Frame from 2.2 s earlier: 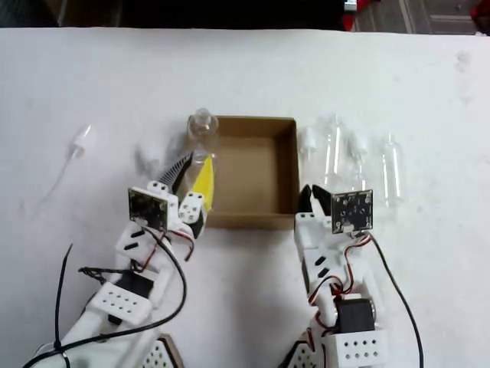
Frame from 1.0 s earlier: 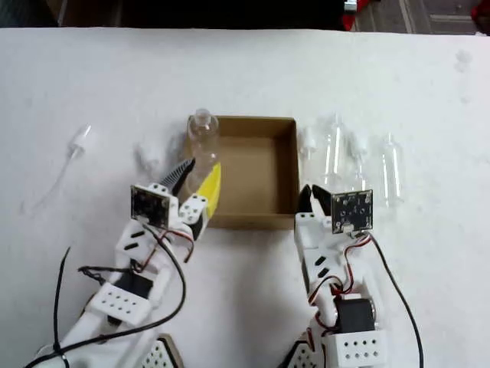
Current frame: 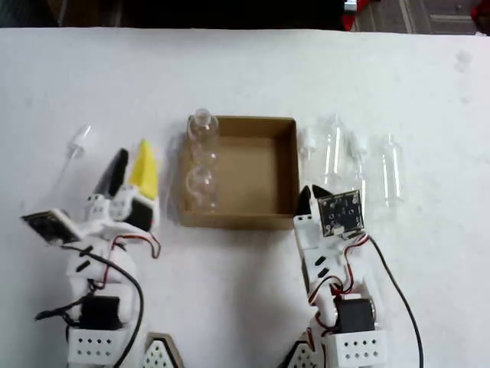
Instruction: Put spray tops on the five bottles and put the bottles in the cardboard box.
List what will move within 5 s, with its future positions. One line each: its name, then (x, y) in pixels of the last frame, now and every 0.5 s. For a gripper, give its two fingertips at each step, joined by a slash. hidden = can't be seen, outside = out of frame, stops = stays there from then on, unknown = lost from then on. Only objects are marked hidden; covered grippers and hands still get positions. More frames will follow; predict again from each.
left gripper: (124, 149)/(144, 140) (108, 148)/(113, 147) (107, 148)/(112, 147) (106, 148)/(111, 147) (106, 148)/(111, 147) (106, 148)/(111, 147) (106, 148)/(111, 147) (106, 148)/(111, 147) (106, 148)/(111, 147) (106, 148)/(111, 147) (103, 151)/(108, 151)
right gripper: (308, 185)/(313, 184) (308, 185)/(313, 184) (308, 185)/(313, 184) (309, 204)/(314, 203) (311, 247)/(316, 245) stops

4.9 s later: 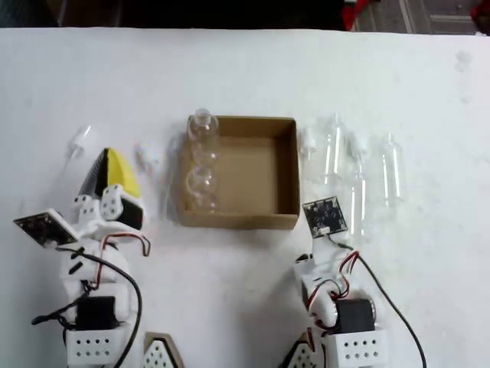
left gripper: (105, 148)/(109, 147) (98, 164)/(103, 164) (103, 176)/(108, 176) (120, 178)/(125, 179) (125, 178)/(130, 179) (125, 178)/(130, 179) (126, 178)/(132, 179) (142, 182)/(147, 184) (151, 185)/(156, 187) stops
right gripper: (311, 247)/(316, 245) (311, 247)/(316, 245) (311, 247)/(316, 245) (318, 228)/(325, 227) (341, 194)/(351, 194) (381, 189)/(388, 190) (383, 192)/(390, 193) (360, 194)/(381, 189) (352, 183)/(383, 176) (359, 139)/(392, 135) (347, 122)/(377, 120)

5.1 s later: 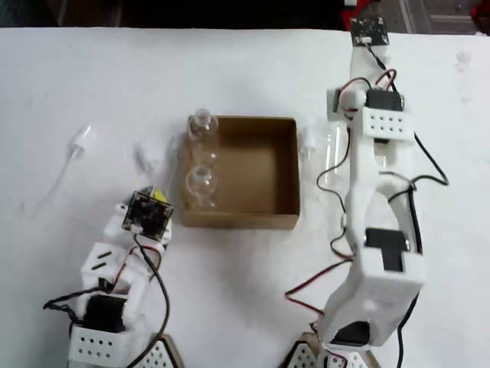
clear plastic bottle: (333, 150) (333, 150) (333, 150) (335, 150) (335, 161) (329, 185) (329, 185) (329, 183) (330, 169) (329, 157) (321, 156)
right gripper: (345, 121)/(374, 120) (335, 128)/(361, 127) (337, 135)/(363, 131) (340, 137)/(366, 133) (341, 140)/(367, 137) (337, 148)/(363, 141) (324, 146)/(349, 140) (319, 156)/(342, 151) (322, 143)/(341, 139) (325, 125)/(342, 122) (321, 113)/(342, 110)

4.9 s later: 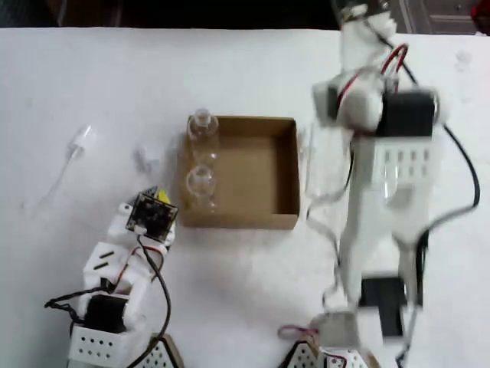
clear plastic bottle: (325, 157) (305, 151) (253, 146) (246, 150) (241, 155) (238, 153) (246, 153) (250, 155) (247, 157) stops
right gripper: (325, 117)/(345, 113) (309, 99)/(330, 94) (248, 103)/(266, 96) (236, 113)/(254, 106) (232, 123)/(249, 117) (233, 121)/(248, 115) (231, 124)/(247, 117) (227, 129)/(243, 121) (224, 131)/(239, 122) stops

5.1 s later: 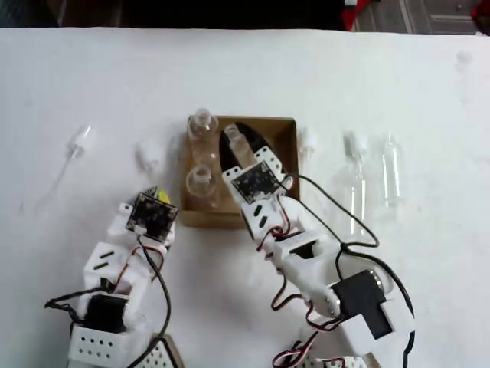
left gripper: (157, 186)/(162, 189) (157, 186)/(162, 189) (157, 186)/(162, 189) (157, 186)/(162, 189) (157, 186)/(162, 189) (155, 186)/(161, 189) (148, 186)/(154, 188) stops
right gripper: (222, 130)/(237, 122) (224, 134)/(243, 123) (227, 137)/(249, 124) (230, 136)/(264, 116) (261, 118)/(301, 105) (360, 135)/(405, 139) (359, 196)/(394, 202) (358, 201)/(388, 207) (363, 204)/(386, 211) (366, 203)/(377, 208) (366, 203)/(375, 207)

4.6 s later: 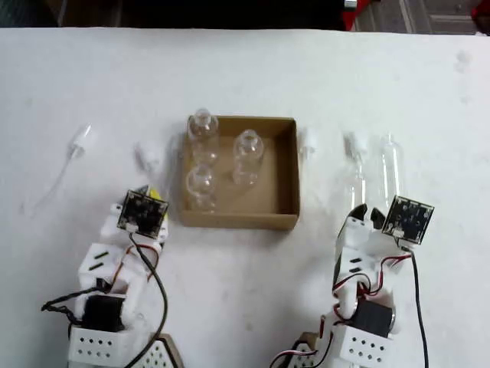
left gripper: (147, 186)/(152, 188) (147, 186)/(152, 188) (124, 183)/(129, 184) (122, 182)/(127, 183) (125, 189)/(130, 190) (126, 192)/(131, 193) stops
right gripper: (366, 203)/(375, 207) (366, 203)/(375, 207) (366, 203)/(375, 207) (366, 203)/(375, 207) (372, 200)/(381, 204) (383, 198)/(393, 202) (398, 195)/(409, 200) (378, 179)/(396, 181) (360, 164)/(383, 162) (358, 153)/(383, 152) (345, 161)/(369, 157)

